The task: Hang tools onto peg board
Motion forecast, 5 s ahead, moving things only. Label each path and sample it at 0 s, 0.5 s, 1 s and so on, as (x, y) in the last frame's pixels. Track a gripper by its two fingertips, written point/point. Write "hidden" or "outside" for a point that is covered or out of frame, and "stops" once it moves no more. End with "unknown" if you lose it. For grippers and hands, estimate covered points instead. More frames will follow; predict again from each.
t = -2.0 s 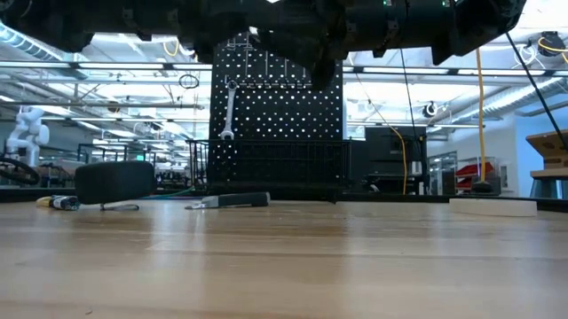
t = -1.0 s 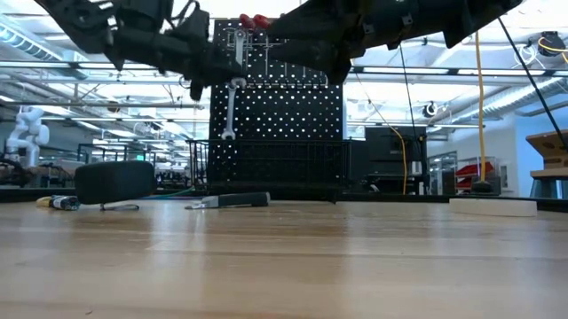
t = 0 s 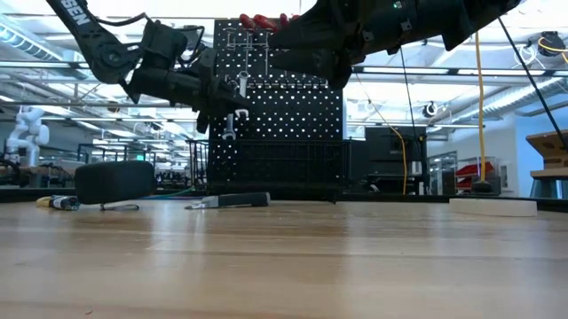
small silver combination wrench: (242, 96) (244, 97) (245, 97) (244, 99) (242, 101) (242, 103) (246, 106) (249, 108) (249, 108) hidden hidden
robot's left gripper: (251, 106)/(251, 105) (253, 102)/(253, 101) (252, 109)/(252, 108) (252, 107)/(253, 106) (248, 111)/(248, 110) (242, 125)/(245, 118) (237, 132)/(239, 120) (226, 64)/(222, 48) (171, 53)/(163, 33) (10, 101)/outside outside
robot's right gripper: (269, 43)/(272, 62) (269, 44)/(272, 62) (269, 44)/(272, 63) (269, 44)/(272, 63) (269, 44)/(272, 63) (269, 48)/(273, 66) (270, 51)/(274, 68) (272, 59)/(276, 76) (259, 78)/(265, 96) (216, 104)/(224, 126) (192, 94)/(199, 118)

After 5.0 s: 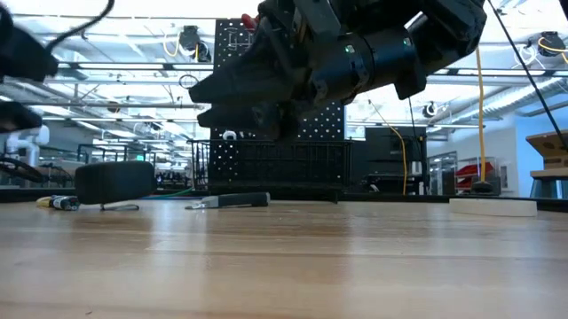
medium silver combination wrench: hidden hidden hidden (9, 222) (11, 222) (14, 222) (14, 222) (15, 223) (18, 225) (20, 226) (39, 224)
robot's left gripper: outside outside outside outside outside outside (23, 175)/(22, 175) (1, 218)/(1, 219) (114, 173)/(114, 173) outside outside
robot's right gripper: (192, 94)/(199, 118) (194, 100)/(201, 123) (195, 106)/(203, 126) (195, 107)/(203, 126) (195, 107)/(204, 126) (195, 107)/(204, 126) (196, 109)/(205, 128) (198, 116)/(207, 134) (199, 117)/(207, 134) stops

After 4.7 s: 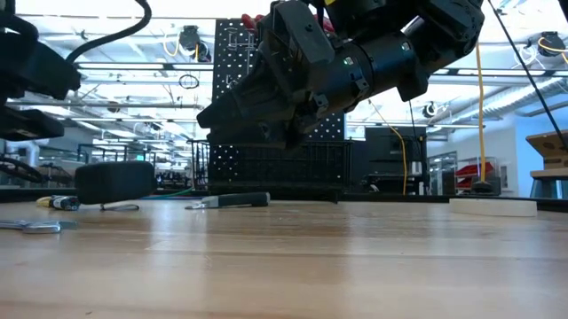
medium silver combination wrench: (20, 226) (53, 223) (85, 221) (133, 218) (222, 214) (231, 214) (239, 212) (263, 191) (293, 108) (312, 0) (313, 1)
robot's left gripper: outside outside outside (65, 250)/(65, 250) (149, 236)/(149, 236) (158, 234)/(158, 234) (173, 222)/(172, 222) (195, 65)/(188, 57) outside outside outside
robot's right gripper: (200, 121)/(209, 138) (200, 121)/(209, 138) (200, 120)/(209, 138) (210, 138)/(218, 162) (243, 188)/(253, 192) (257, 257)/(262, 248) (267, 252)/(268, 251) (280, 203)/(281, 201) (304, 120)/(305, 120) outside outside

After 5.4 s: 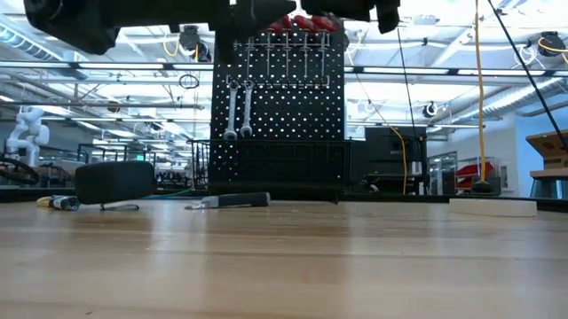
medium silver combination wrench: (315, 4) (311, 12) (306, 23) (303, 30) (291, 35) (269, 49) (258, 47) (264, 41) (271, 34) (276, 26) (273, 13)
robot's left gripper: (295, 1)/outside (297, 18)/outside (297, 39)/(304, 16) (300, 37)/(301, 34) (299, 33)/(300, 32) (271, 58)/(271, 57) (264, 49)/(263, 47) (275, 22)/(275, 20) (281, 20)/(281, 18) (284, 18)/(283, 12) outside
robot's right gripper: (305, 7)/(307, 9) (304, 21)/(306, 23) (293, 32)/(295, 34) (294, 42)/(296, 44) (291, 21)/(302, 30) outside/(316, 12) (281, 31)/(292, 46) (270, 35)/(279, 54) (271, 44)/(278, 57) (273, 42)/(273, 43) (273, 13)/(273, 14)

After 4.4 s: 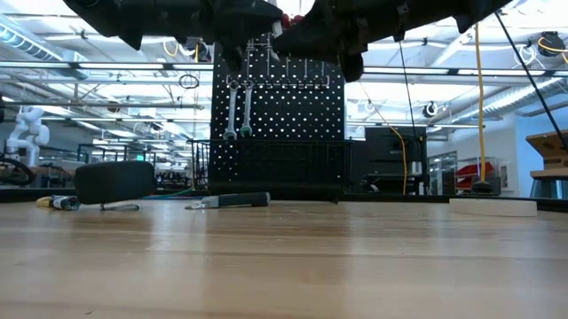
medium silver combination wrench: (276, 28) (274, 16) (272, 3) (269, 27) (266, 50) (264, 74) (264, 105) (265, 95) (263, 97) (264, 97) (262, 101)
robot's left gripper: (283, 17)/(282, 14) (285, 3)/outside outside (282, 13)/(282, 12) (277, 61)/(277, 60) (267, 82)/(267, 81) (269, 110)/(269, 110) (269, 101)/(269, 100) (267, 102)/(267, 101) (267, 103)/(268, 102) (264, 110)/(264, 110)
robot's right gripper: (274, 46)/(274, 48) (273, 15)/(273, 16) (273, 10)/(273, 11) (275, 11)/(285, 31) outside/(306, 21) outside/(306, 21) outside/(306, 22) (299, 3)/(307, 26) stops

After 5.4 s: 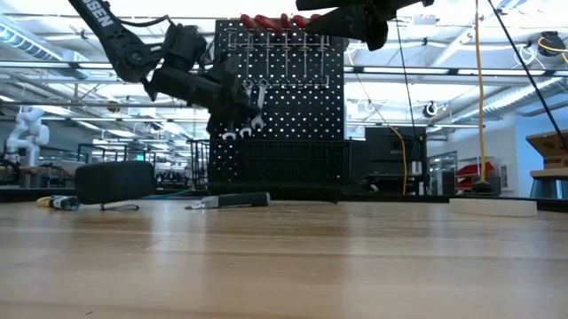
robot's left gripper: (261, 117)/(263, 114) (257, 130)/(261, 122) (263, 113)/(264, 102) (231, 89)/(233, 80) (128, 69)/(112, 52) outside outside outside outside outside (40, 245)/(40, 245)
robot's right gripper: (298, 6)/(306, 28) (298, 10)/(307, 31) (299, 14)/(308, 35) (300, 27)/(309, 48) (250, 37)/(257, 67) (238, 46)/(246, 74) (238, 52)/(246, 76) (238, 50)/(244, 75) (239, 52)/(244, 78) (201, 99)/(215, 123) (142, 192)/(171, 197)

